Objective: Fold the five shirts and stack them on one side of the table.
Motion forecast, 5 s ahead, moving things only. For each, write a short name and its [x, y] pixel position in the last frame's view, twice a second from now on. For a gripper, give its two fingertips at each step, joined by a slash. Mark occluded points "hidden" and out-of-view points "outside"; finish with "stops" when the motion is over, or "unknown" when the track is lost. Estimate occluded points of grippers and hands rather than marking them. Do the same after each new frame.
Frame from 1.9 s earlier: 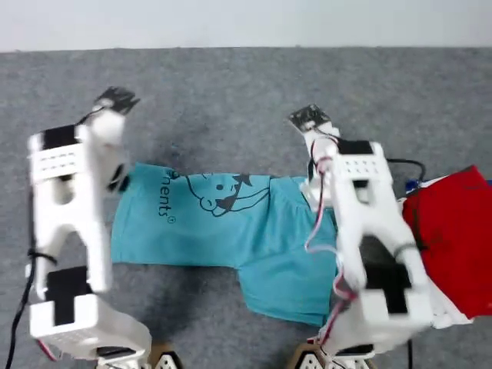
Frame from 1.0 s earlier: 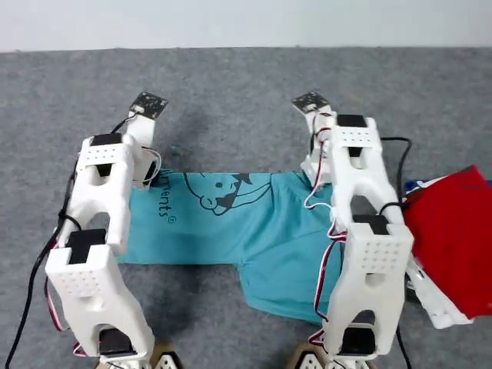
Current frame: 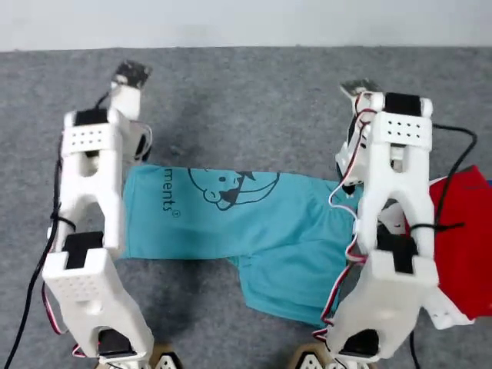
teal printed shirt: [247, 231] [244, 228] [240, 225] [238, 223] [236, 222] [235, 220] [231, 213] [228, 206] stops
left gripper: [131, 165]/[144, 163] [131, 179]/[141, 178] [130, 192]/[139, 193] [127, 196]/[135, 197] [121, 186]/[128, 187] [117, 178]/[122, 178] [117, 178]/[122, 178] [117, 178]/[122, 178] [110, 180]/[121, 180] [100, 183]/[120, 182] [107, 192]/[133, 194]
right gripper: [349, 196]/[369, 195] [332, 238]/[349, 230] [315, 280]/[329, 264] [304, 305]/[314, 288] [302, 306]/[307, 294] [302, 300]/[304, 294] [310, 270]/[314, 265] [319, 241]/[324, 236] [324, 228]/[331, 223] [326, 226]/[336, 220] [327, 226]/[337, 220]

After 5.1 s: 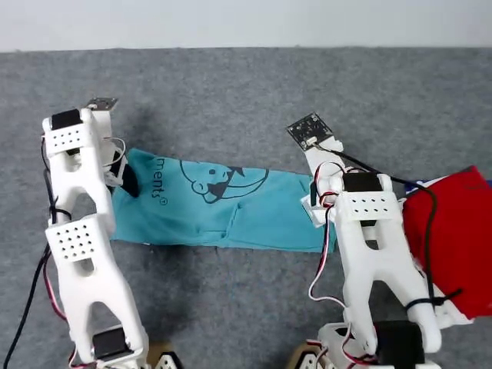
teal printed shirt: [228, 204] [228, 204] [238, 206] [265, 210] [283, 210] [291, 207] [291, 208] [288, 210] [284, 209] stops
left gripper: [109, 194]/[137, 197] [127, 194]/[132, 195] [164, 178]/[169, 180] [252, 185]/[256, 186] [306, 202]/[310, 204] [326, 212]/[331, 214] [299, 183]/[315, 193] [237, 166]/[250, 168] [240, 176]/[247, 178] stops
right gripper: [327, 226]/[337, 220] [327, 228]/[338, 221] [353, 229]/[371, 223] [407, 236]/[428, 234] [435, 241]/[457, 243] [438, 244]/[460, 246] [438, 244]/[460, 246] [360, 222]/[382, 217] [297, 223]/[313, 214] [298, 241]/[309, 233] [347, 259]/[355, 254]

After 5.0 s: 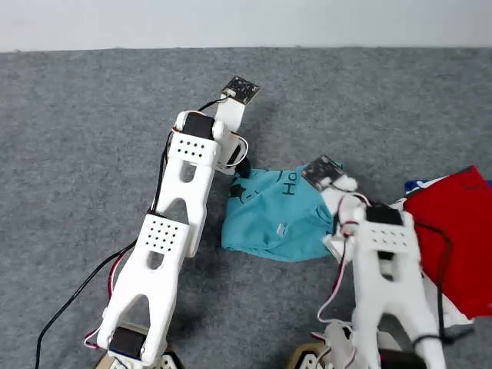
teal printed shirt: [284, 213] [285, 214] [285, 215] [282, 217] [283, 221] [283, 221] [294, 215] [324, 200] [355, 184] [395, 187] [450, 215]
left gripper: [240, 176]/[247, 178] [240, 176]/[247, 178] [240, 176]/[247, 178] [240, 176]/[247, 178] [240, 176]/[247, 178] [240, 176]/[247, 178] [235, 167]/[243, 169] [222, 144]/[235, 146] [209, 121]/[226, 123] [201, 108]/[221, 110] [201, 108]/[221, 110]
right gripper: [347, 259]/[355, 254] [363, 251]/[383, 244] [319, 210]/[336, 203] [316, 229]/[323, 225] [337, 253]/[348, 248] [339, 245]/[358, 238] [335, 225]/[353, 221] [356, 216]/[370, 213] [378, 207]/[387, 205] [418, 217]/[424, 217] [486, 254]/[490, 259]

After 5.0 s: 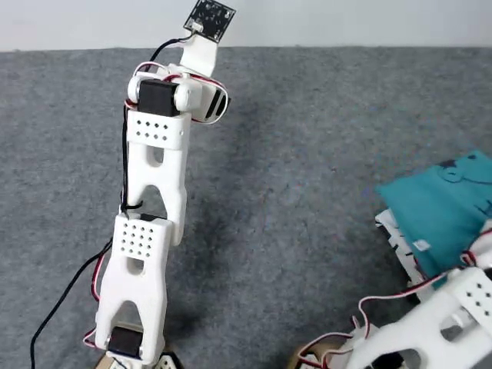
teal printed shirt: [450, 215] [461, 225] [454, 223] [449, 229] stops
left gripper: [201, 108]/[221, 110] [202, 118]/[221, 121] [213, 122]/[233, 128] [226, 151]/[247, 158] [197, 251]/[218, 265] [186, 282]/[204, 297] [184, 288]/[197, 298] [184, 289]/[191, 294] stops
right gripper: [486, 254]/[490, 259] [487, 273]/[490, 278] [473, 254]/[487, 272] [353, 264]/[377, 257] [337, 310]/[357, 301] [340, 312]/[354, 305] [342, 311]/[352, 306] stops

